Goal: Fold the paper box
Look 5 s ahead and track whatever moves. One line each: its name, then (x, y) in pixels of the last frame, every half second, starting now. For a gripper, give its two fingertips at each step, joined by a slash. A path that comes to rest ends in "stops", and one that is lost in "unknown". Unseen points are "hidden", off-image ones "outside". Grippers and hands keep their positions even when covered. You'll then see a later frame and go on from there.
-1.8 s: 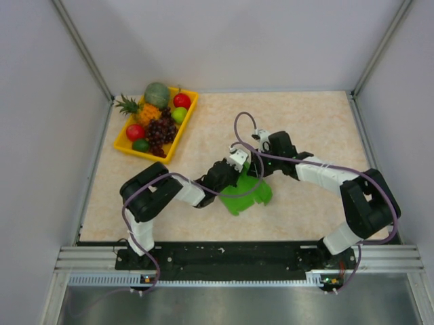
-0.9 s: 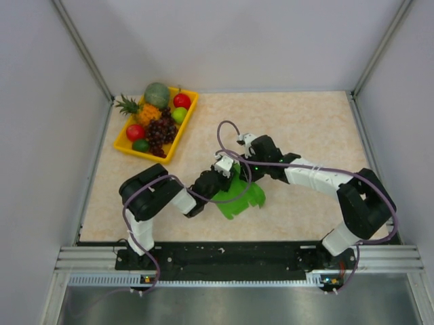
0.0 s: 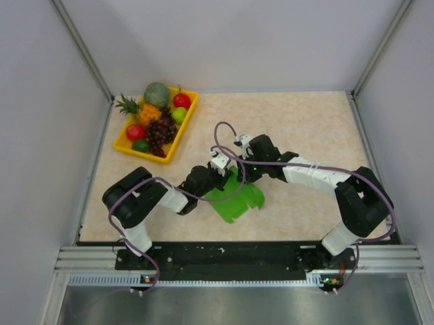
robot's left gripper: (232, 172)/(232, 172) (223, 172)/(229, 176) (212, 182)/(220, 185) (196, 184)/(204, 181) (214, 159)/(218, 156) (220, 160)/(224, 158) (223, 165)/(225, 164) (224, 169)/(226, 169) (225, 169)/(225, 169) (220, 173)/(224, 174) (203, 159)/(214, 161)

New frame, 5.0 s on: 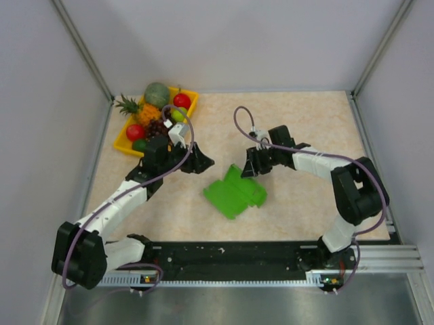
green paper box: (235, 192) (235, 193) (234, 194) (233, 195) (236, 193) (233, 197) (229, 201) (229, 198) (229, 198) (226, 193) (224, 190)
robot's left gripper: (202, 160)/(213, 162) (201, 170)/(215, 173) (209, 173)/(224, 181) (221, 158)/(233, 159) (224, 170)/(233, 170) (205, 162)/(218, 165) (204, 162)/(216, 168) (214, 170)/(226, 172) (217, 167)/(229, 174) (218, 174)/(230, 186) (224, 163)/(232, 174)
robot's right gripper: (241, 177)/(247, 175) (244, 172)/(255, 171) (261, 174)/(275, 174) (254, 200)/(262, 197) (263, 194)/(265, 193) (253, 176)/(253, 176) (249, 180)/(249, 180) (251, 179)/(254, 172) (256, 182)/(266, 176) (251, 184)/(256, 181) (248, 172)/(248, 172)

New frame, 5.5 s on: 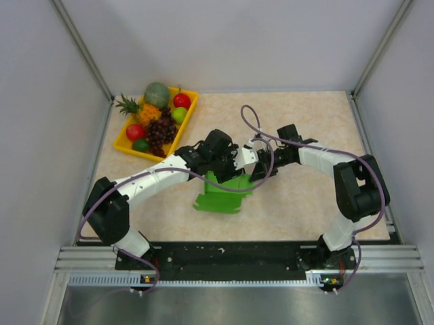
green paper box: (224, 193) (224, 194) (222, 194) (224, 194) (231, 187) (234, 183) (235, 181) (234, 182) (234, 184) (238, 185) (242, 186)
robot's left gripper: (229, 164)/(233, 177) (228, 171)/(233, 185) (220, 168)/(223, 177) (223, 170)/(224, 171) (223, 163)/(223, 163) (222, 159)/(222, 159) (222, 159)/(222, 159) (220, 158)/(220, 158) (221, 160)/(221, 160) (226, 163)/(226, 163) (227, 164)/(227, 164)
robot's right gripper: (249, 181)/(249, 181) (249, 181)/(249, 181) (246, 181)/(246, 181) (245, 181)/(245, 180) (255, 165)/(266, 168) (250, 168)/(256, 170) (244, 165)/(248, 166) (245, 167)/(245, 167) (242, 170)/(245, 170) (247, 167)/(263, 167) (247, 185)/(256, 188)

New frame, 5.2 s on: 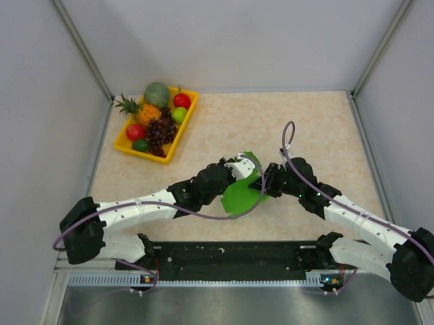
green paper box: (243, 186) (247, 184) (240, 192) (239, 195) (238, 195) (241, 192) (244, 186) (244, 186) stops
robot's left gripper: (229, 164)/(229, 164) (215, 158)/(229, 172) (214, 174)/(222, 187) (221, 185)/(222, 189) (223, 182)/(226, 191) (212, 167)/(222, 178) (212, 170)/(223, 179) (219, 169)/(226, 176) (220, 167)/(227, 173) (223, 166)/(227, 169) (227, 169)/(227, 169)
robot's right gripper: (250, 186)/(252, 186) (256, 181)/(256, 181) (248, 188)/(248, 188) (245, 188)/(245, 188) (241, 186)/(241, 186) (250, 188)/(250, 188) (252, 182)/(252, 182) (251, 186)/(251, 186) (251, 188)/(251, 188) (249, 188)/(249, 188) (247, 186)/(255, 192)

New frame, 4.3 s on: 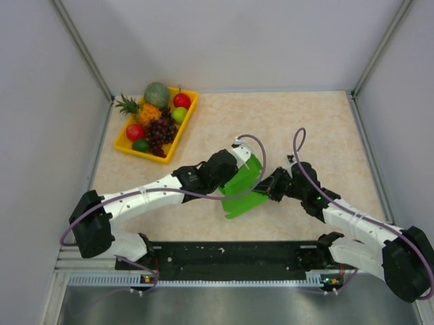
green paper box: (243, 187) (242, 189) (246, 190) (247, 190) (247, 193) (248, 196) (249, 197) stops
robot's left gripper: (221, 166)/(226, 171) (225, 167)/(225, 167) (227, 169)/(227, 169) (228, 169)/(228, 169) (228, 170)/(228, 170) (229, 172)/(229, 172) (230, 173)/(230, 173) stops
robot's right gripper: (251, 188)/(251, 188) (248, 187)/(250, 189) (256, 176)/(266, 177) (261, 173)/(264, 174) (257, 174)/(258, 174) (258, 174)/(264, 173) (261, 174)/(265, 174) (260, 179)/(264, 178) stops

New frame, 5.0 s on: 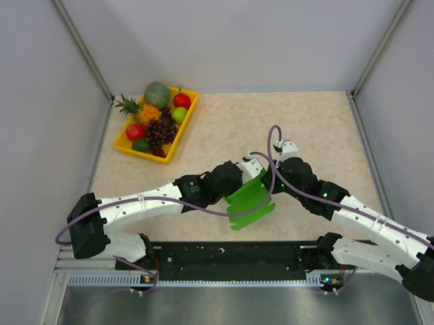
green paper box: (249, 200) (247, 201) (249, 202) (250, 202) (250, 202) (250, 203) (248, 205) (247, 206) (247, 204) (245, 203) (239, 206)
robot's right gripper: (261, 178)/(262, 178) (255, 181)/(255, 181) (256, 177)/(260, 176) (257, 169)/(258, 169) (255, 165)/(256, 165) (250, 166)/(250, 166) (247, 168)/(247, 168) (261, 175)/(265, 172) (263, 178)/(274, 173) (259, 181)/(268, 176) (253, 189)/(258, 181)

